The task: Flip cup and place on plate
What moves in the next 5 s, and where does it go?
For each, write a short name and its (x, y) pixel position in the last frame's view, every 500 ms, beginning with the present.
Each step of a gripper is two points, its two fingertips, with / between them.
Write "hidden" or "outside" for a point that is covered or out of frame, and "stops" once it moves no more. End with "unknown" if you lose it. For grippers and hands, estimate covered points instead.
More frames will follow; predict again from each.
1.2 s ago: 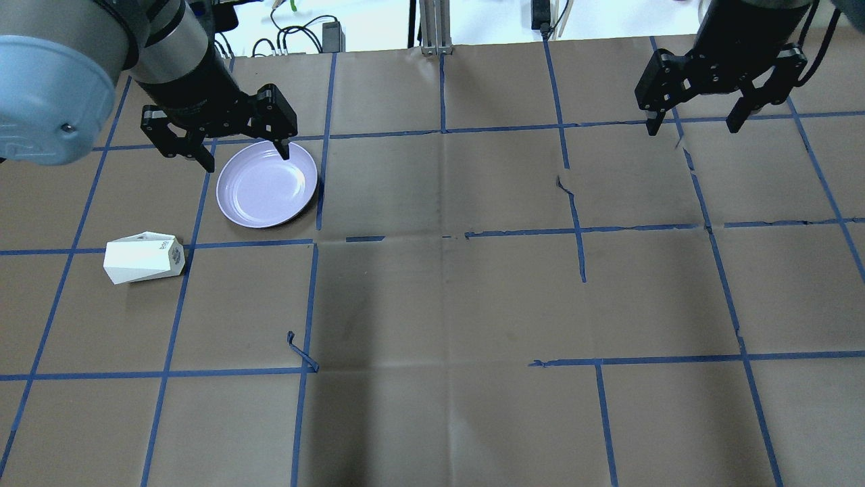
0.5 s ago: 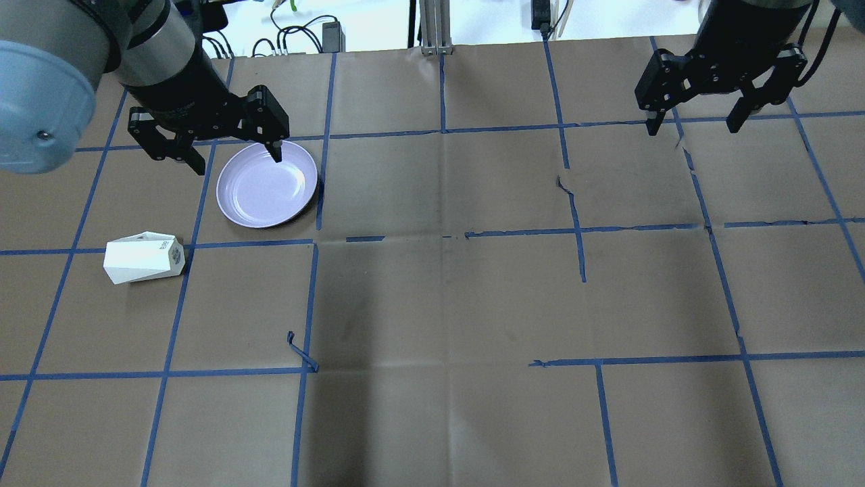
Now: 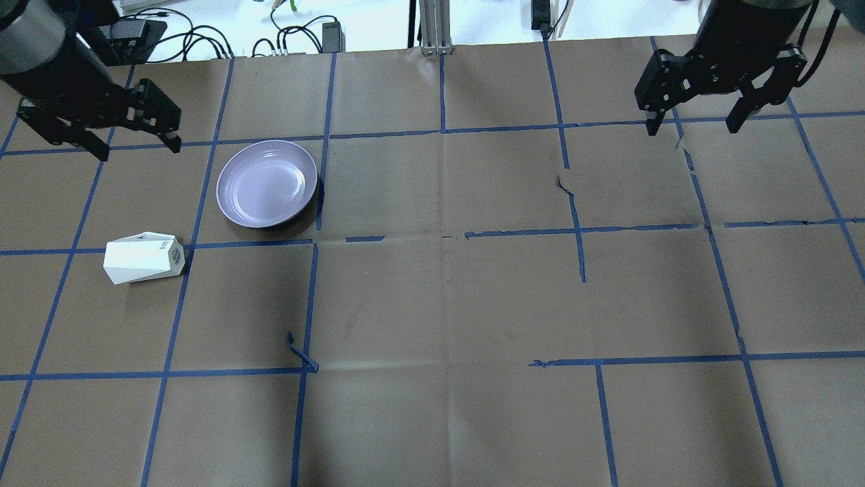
white faceted cup: (143, 258) (143, 258) (143, 258) (143, 258) (143, 258) (143, 258) (122, 244) (99, 229) (75, 209) (53, 173) (115, 145)
robot's left gripper: (113, 154)/(180, 147) outside/(20, 182) outside (32, 231)/(41, 215) (96, 253)/(85, 239) (127, 260)/(107, 246) (133, 255)/(117, 244) (120, 244)/(119, 244) (53, 198)/(52, 197) (31, 158)/(31, 156) (124, 116)/(125, 115)

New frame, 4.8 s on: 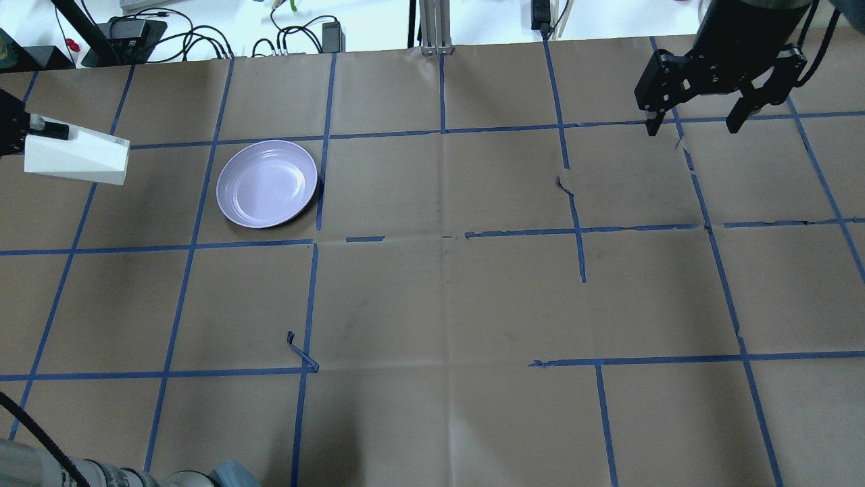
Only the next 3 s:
white faceted cup: (74, 152) (158, 138) (225, 139) (248, 165) (253, 171) stops
robot's left gripper: (70, 133)/(70, 132) (180, 109)/(181, 108) (247, 126)/(249, 126) (267, 160)/(269, 160) (273, 172)/(276, 172) (249, 162)/(282, 165) (204, 155)/(264, 155)

